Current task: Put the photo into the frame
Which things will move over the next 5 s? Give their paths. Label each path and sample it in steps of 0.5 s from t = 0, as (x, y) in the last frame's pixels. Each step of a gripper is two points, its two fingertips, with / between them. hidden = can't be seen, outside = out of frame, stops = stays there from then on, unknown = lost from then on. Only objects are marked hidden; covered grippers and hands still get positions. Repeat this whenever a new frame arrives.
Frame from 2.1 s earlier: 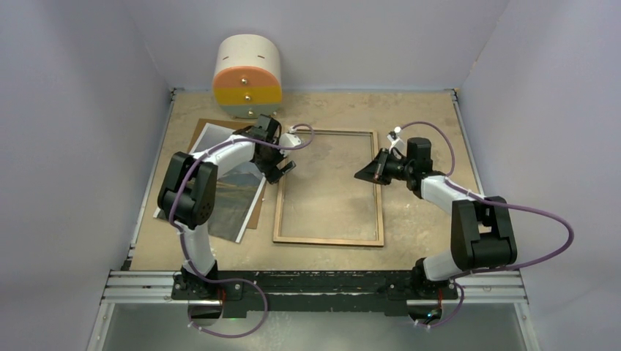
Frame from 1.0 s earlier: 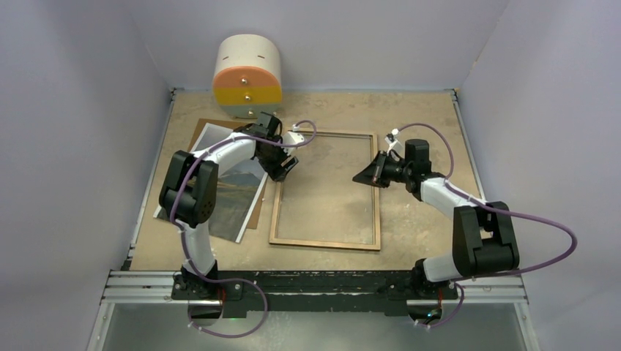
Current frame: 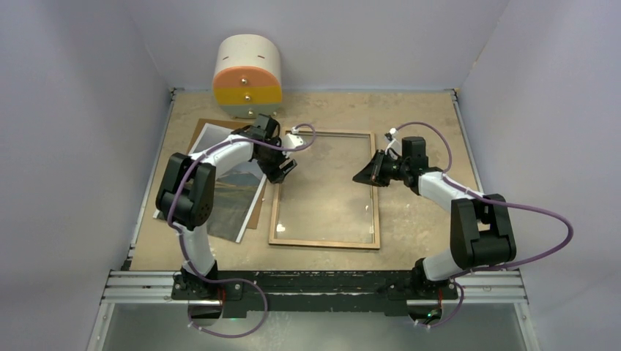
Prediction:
wooden picture frame: (326, 188) (324, 188) (324, 188) (324, 188) (326, 188) (333, 188) (342, 188) stops
clear pane: (326, 188) (324, 188) (324, 188) (324, 188) (326, 188) (333, 188) (342, 188) stops
robot's left gripper: (272, 166)/(281, 181) (262, 159)/(274, 177) (260, 160)/(272, 178) (258, 162)/(270, 180) (258, 162)/(270, 180) (266, 164)/(278, 183) (265, 152)/(279, 171) (168, 145)/(192, 156) (154, 158)/(177, 167) stops
robot's right gripper: (353, 178)/(354, 179) (352, 176)/(360, 181) (353, 178)/(366, 184) (351, 178)/(371, 184) (354, 177)/(377, 182) (355, 173)/(377, 179) (337, 175)/(357, 180) (269, 159)/(287, 162) (265, 155)/(282, 160) (261, 147)/(275, 153) (264, 148)/(275, 153)

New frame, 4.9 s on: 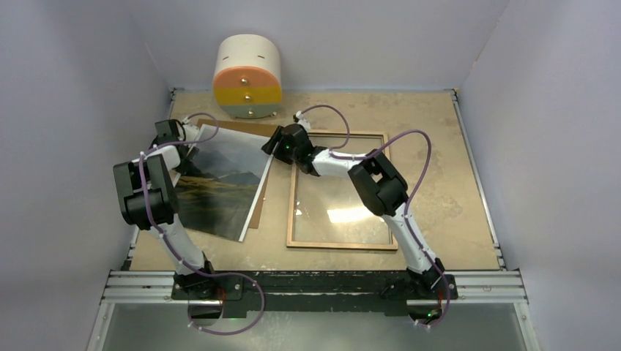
landscape photo: (220, 180) (220, 180) (220, 180) (220, 180) (220, 180) (219, 180) (218, 180) (250, 155) (292, 121) (360, 131) (407, 171)
robot's left gripper: (156, 157)/(177, 169) (156, 156)/(177, 169) (157, 156)/(178, 169) (157, 156)/(178, 169) (157, 155)/(178, 169) (157, 155)/(178, 169) (157, 155)/(178, 169) (155, 158)/(179, 172) (145, 147)/(173, 160) (159, 149)/(186, 162) (164, 152)/(190, 166)
robot's right gripper: (264, 148)/(275, 153) (257, 146)/(269, 149) (262, 149)/(280, 154) (264, 141)/(280, 146) (264, 141)/(276, 146) (260, 140)/(270, 144) (255, 136)/(262, 139) (259, 142)/(259, 142) (294, 84)/(294, 84) (418, 60)/(418, 60) (361, 129)/(361, 129)

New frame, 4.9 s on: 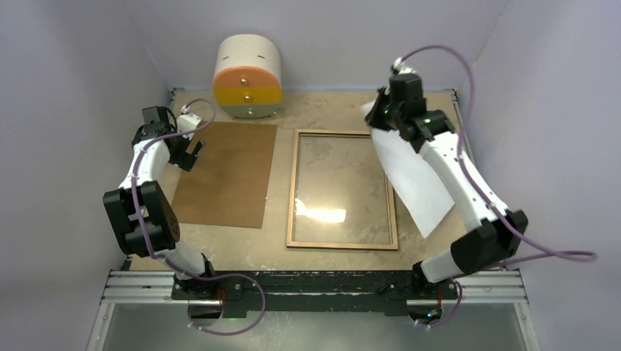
landscape photo: (411, 167) (383, 186) (366, 187) (352, 188) (332, 186) (336, 191) (341, 188) stops
robot's right gripper: (368, 117)/(368, 117) (342, 130)/(342, 130) (335, 131)/(335, 131) (328, 135)/(328, 135) (326, 127)/(326, 127) (335, 135)/(335, 135) (329, 128)/(329, 128) (327, 134)/(327, 134) (325, 133)/(333, 135) (316, 130)/(340, 138) (315, 130)/(339, 139)

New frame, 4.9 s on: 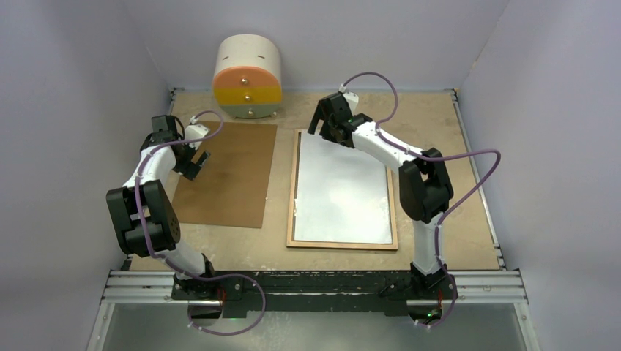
brown backing board: (227, 174) (227, 174) (227, 174) (227, 174) (228, 178) (222, 177) (214, 175) (223, 179) (239, 184) (271, 160) (296, 134)
robot's left gripper: (167, 159)/(192, 175) (166, 160)/(191, 175) (147, 157)/(174, 168) (154, 160)/(181, 168) (160, 161)/(185, 172) (163, 163)/(185, 176) (164, 166)/(185, 180) (180, 169)/(199, 183) (191, 174)/(211, 188) (209, 134)/(226, 161) (233, 145)/(238, 183)
robot's right gripper: (315, 130)/(339, 139) (308, 125)/(332, 134) (261, 161)/(285, 166) (258, 159)/(281, 166) (252, 159)/(272, 169) (253, 172)/(267, 185) (240, 148)/(245, 160) (240, 152)/(248, 163) (255, 161)/(258, 163) (286, 159)/(286, 159) (336, 124)/(336, 124)

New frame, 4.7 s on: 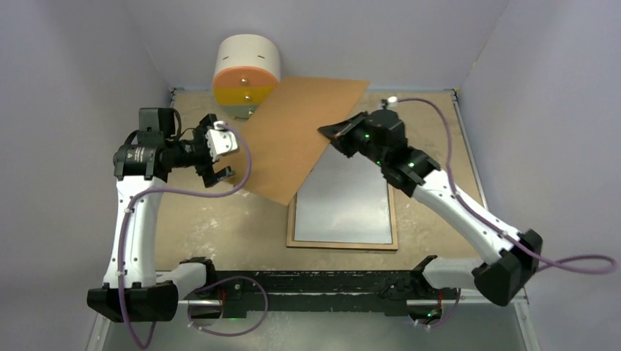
brown backing board: (294, 136) (298, 133) (291, 134) (270, 137) (263, 134) (274, 141) (285, 154) (272, 151) (279, 143) (299, 123) (330, 163)
robot's left gripper: (226, 137)/(236, 172) (233, 144)/(238, 183) (238, 152)/(239, 188) (244, 154)/(245, 163) (243, 146)/(243, 148) (245, 142)/(245, 145) (248, 155)/(248, 157) (247, 151)/(248, 153) (230, 97)/(246, 134) (185, 44)/(223, 76) (213, 105)/(238, 128)
robot's right gripper: (319, 130)/(319, 130) (333, 130)/(333, 130) (322, 130)/(322, 130) (305, 133)/(305, 133) (312, 130)/(319, 152) (342, 149)/(355, 126) (316, 167)/(317, 137) (303, 157)/(304, 146) (299, 146)/(299, 146) (328, 100)/(328, 100) (366, 145)/(366, 145)

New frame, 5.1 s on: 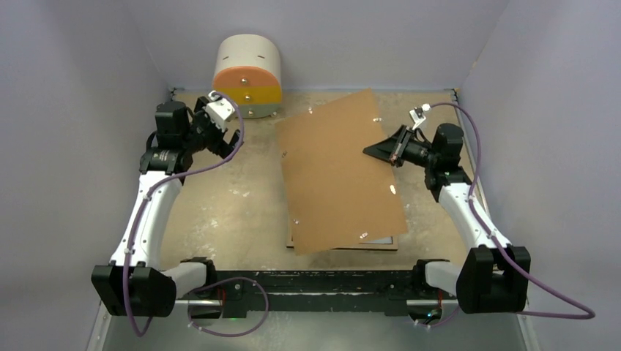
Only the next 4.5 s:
brown backing board: (339, 175) (326, 192) (319, 198) (310, 207) (308, 208) (305, 214) (299, 219) stops
robot's left gripper: (220, 119)/(243, 140) (245, 118)/(263, 139) (248, 116)/(266, 137) (251, 118)/(269, 139) (251, 118)/(269, 140) (258, 100)/(278, 124) (297, 104)/(314, 131) (306, 116)/(319, 144) (301, 115)/(316, 142) (307, 126)/(318, 156)
robot's right gripper: (364, 149)/(364, 149) (350, 165)/(350, 165) (339, 173)/(339, 173) (331, 177)/(331, 177) (328, 178)/(328, 178) (323, 182)/(323, 182) (313, 186)/(313, 186) stops

